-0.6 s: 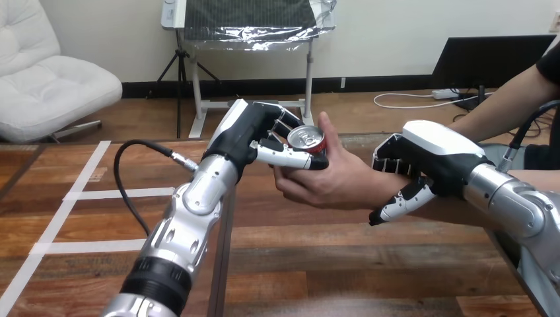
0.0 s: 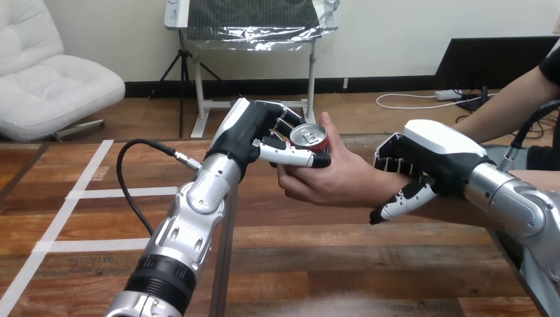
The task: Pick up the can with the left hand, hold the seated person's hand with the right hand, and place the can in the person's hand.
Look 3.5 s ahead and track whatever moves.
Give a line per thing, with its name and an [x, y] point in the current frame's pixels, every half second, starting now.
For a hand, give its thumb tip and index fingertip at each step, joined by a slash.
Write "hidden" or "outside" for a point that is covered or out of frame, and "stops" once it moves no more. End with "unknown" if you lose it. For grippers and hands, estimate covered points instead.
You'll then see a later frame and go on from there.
red drink can: [308, 154] [310, 153] [313, 153] [320, 155] [323, 158] [322, 165] [322, 172] [321, 177]
left robot hand: [329, 160]/[307, 125] [331, 160]/[310, 125] [334, 160]/[313, 125] [343, 140]/[320, 111] [338, 118]/[317, 104] [322, 125]/[309, 114] [305, 139]/[301, 128] [295, 148]/[297, 137]
right robot hand: [372, 219]/[377, 167] [374, 218]/[380, 167] [376, 219]/[383, 167] [365, 215]/[376, 164] [357, 209]/[365, 157] [359, 204]/[362, 149] [364, 200]/[362, 140] [367, 197]/[362, 135]
human hand: [325, 112]/[281, 160] [323, 113]/[284, 159] [322, 115]/[287, 158] [329, 116]/[297, 150] [334, 119]/[300, 145] [332, 126]/[300, 150] [329, 134]/[299, 157] [327, 138]/[298, 161]

